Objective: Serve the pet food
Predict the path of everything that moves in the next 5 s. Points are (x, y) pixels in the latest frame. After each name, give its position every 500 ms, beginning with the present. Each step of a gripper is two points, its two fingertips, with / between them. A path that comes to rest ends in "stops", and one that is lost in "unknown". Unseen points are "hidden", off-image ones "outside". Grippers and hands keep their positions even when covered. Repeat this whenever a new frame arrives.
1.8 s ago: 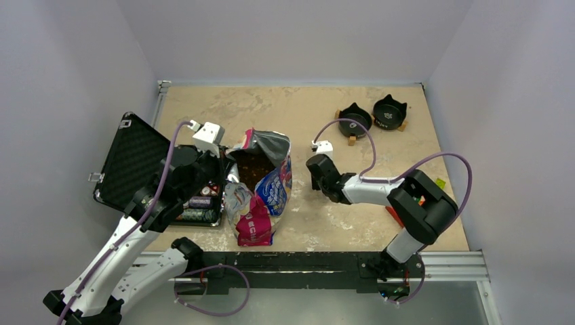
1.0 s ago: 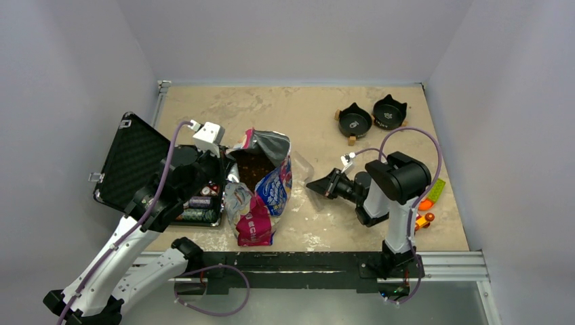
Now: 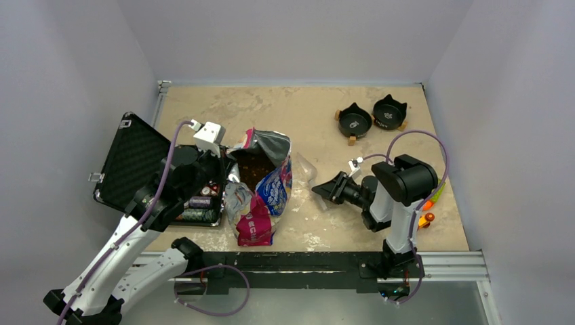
clear plastic scoop: (309, 177) (312, 175) (316, 171) (317, 169) (318, 168) (312, 171) (302, 176) stops
robot's right gripper: (312, 188)/(315, 190) (316, 187)/(319, 188) (319, 182)/(319, 182) (319, 183)/(321, 185) (320, 182)/(320, 182) (309, 185)/(309, 185) (301, 188)/(302, 189) (306, 185)/(308, 188) (305, 183)/(315, 187) (288, 183)/(309, 179) (295, 187)/(311, 185)

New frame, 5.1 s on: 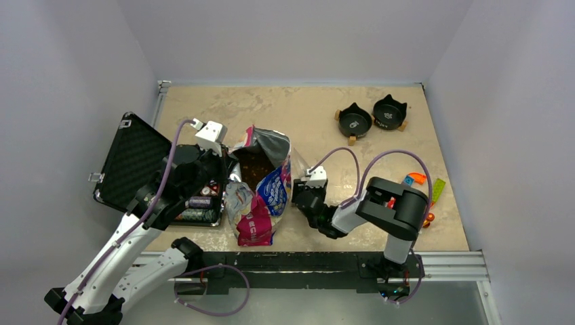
pet food bag: (259, 185) (259, 185) (260, 185) (261, 185) (261, 185) (275, 186) (286, 189) (290, 189) (291, 189) (286, 188) (285, 187)
clear plastic scoop: (301, 173) (315, 178) (328, 180) (327, 172) (299, 170) (316, 175) (325, 174) (326, 176) (314, 180) (319, 177) (324, 174)
robot's left gripper: (237, 158)/(237, 158) (237, 158)/(237, 158) (240, 158)/(240, 158) (245, 158)/(245, 158) (240, 160)/(240, 160) (280, 162)/(280, 162) (302, 164)/(302, 164) (312, 167)/(312, 167) (313, 165)/(313, 165) (290, 162)/(290, 162) (287, 160)/(287, 160)
robot's right gripper: (295, 186)/(311, 185) (311, 192)/(315, 192) (325, 196)/(329, 195) (339, 176)/(343, 173) (302, 181)/(306, 179) (322, 187)/(326, 186) (328, 177)/(333, 176) (340, 188)/(344, 188) (313, 190)/(317, 189) (325, 183)/(326, 183) (330, 180)/(333, 180)

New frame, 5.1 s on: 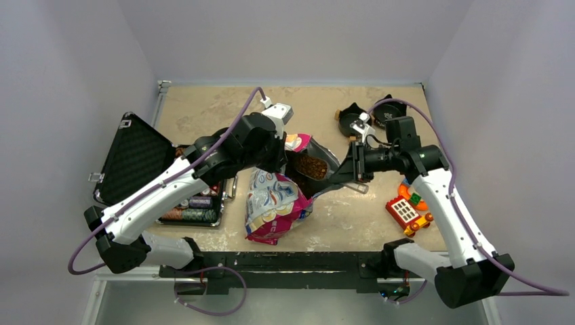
pet food bag: (285, 187) (284, 187) (283, 187) (282, 187) (279, 186) (280, 186) (279, 187) (276, 187) stops
clear plastic scoop: (325, 173) (324, 174) (320, 173) (319, 175) (320, 172) (316, 172) (312, 174) (317, 165) (331, 128) (351, 90) (358, 102)
robot's left gripper: (287, 160)/(287, 160) (287, 161)/(287, 161) (281, 159)/(281, 159) (276, 158)/(276, 158) (264, 155)/(264, 155) (271, 157)/(271, 157) (270, 158)/(270, 158) (256, 155)/(256, 155) (253, 157)/(253, 157) (250, 161)/(250, 161) (250, 161)/(250, 161)
robot's right gripper: (330, 181)/(333, 181) (329, 180)/(332, 181) (328, 182)/(328, 184) (327, 184)/(328, 186) (331, 184)/(331, 186) (326, 180)/(326, 182) (322, 179)/(322, 181) (328, 182)/(327, 184) (339, 136)/(337, 138) (353, 95)/(352, 98) (360, 110)/(359, 114)

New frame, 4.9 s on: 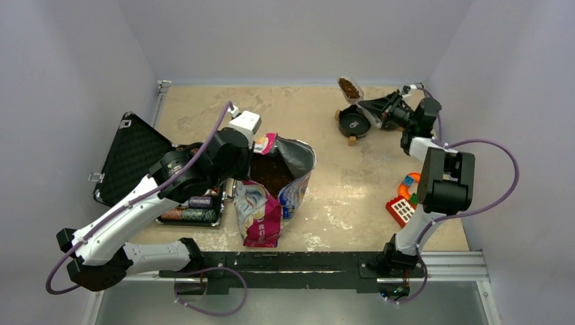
pet food bag: (271, 188) (271, 188) (271, 188) (271, 188) (271, 188) (271, 188) (272, 188) (273, 188) (274, 188) (278, 189) (286, 193)
clear plastic scoop: (357, 98) (363, 120) (369, 127) (370, 125) (371, 124) (372, 121) (359, 128) (342, 137) (325, 147) (316, 171) (313, 178)
robot's left gripper: (250, 161)/(250, 161) (250, 162)/(250, 162) (250, 162)/(250, 162) (250, 162)/(250, 162) (250, 162)/(250, 162) (251, 162)/(251, 162) (251, 162)/(251, 162) (252, 163)/(252, 163) (256, 162)/(256, 162) (265, 164)/(265, 164) (286, 168)/(286, 168)
robot's right gripper: (359, 105)/(358, 108) (366, 128)/(365, 132) (368, 130)/(368, 134) (370, 122)/(371, 127) (367, 125)/(368, 129) (370, 119)/(372, 124) (370, 122)/(372, 127) (345, 151)/(346, 154) (340, 149)/(341, 149) (324, 186)/(328, 187) (310, 179)/(316, 179)

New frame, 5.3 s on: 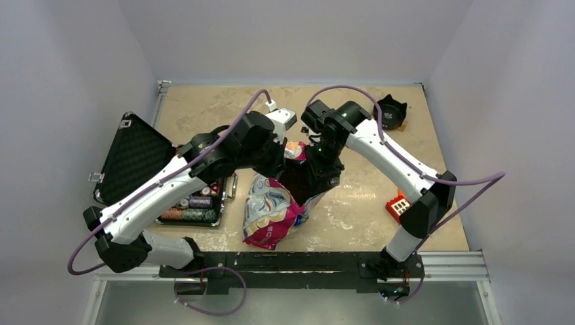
clear plastic scoop: (308, 180) (291, 180) (294, 174) (295, 174) (296, 174) (296, 172) (296, 172) (299, 173) (303, 175) (305, 176) (312, 161)
robot's left gripper: (286, 168)/(286, 168) (278, 165)/(278, 165) (260, 163)/(260, 163) (260, 163)/(260, 163) (263, 163)/(263, 163) (264, 163)/(264, 163) (263, 163)/(263, 163) (260, 163)/(260, 163) (258, 163)/(258, 163) (257, 163)/(257, 163) (248, 161)/(248, 161)
robot's right gripper: (317, 188)/(322, 187) (288, 197)/(293, 197) (300, 182)/(301, 183) (303, 176)/(306, 177) (300, 181)/(303, 181) (303, 184)/(306, 185) (306, 179)/(306, 181) (314, 180)/(314, 182) (315, 183)/(315, 184) (316, 183)/(316, 185) (321, 177)/(320, 179)

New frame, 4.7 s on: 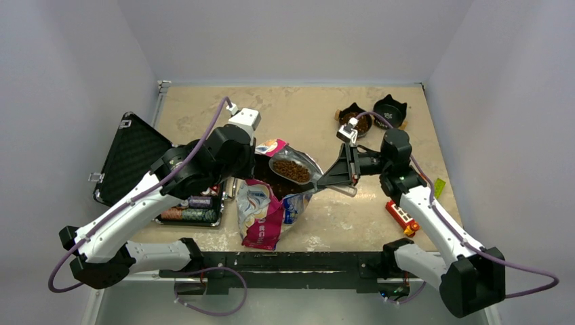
clear plastic scoop: (306, 176) (314, 153) (334, 113) (358, 98) (381, 109) (396, 118) (399, 122) (401, 119) stops
robot's right gripper: (318, 184)/(317, 185) (325, 165)/(324, 167) (332, 113)/(332, 116) (359, 103)/(358, 107) (386, 114)/(385, 118) (394, 120)/(393, 124) (396, 121)/(395, 126) (399, 118)/(399, 123) (396, 117)/(397, 122) (398, 118)/(399, 123) (401, 119)/(403, 123)

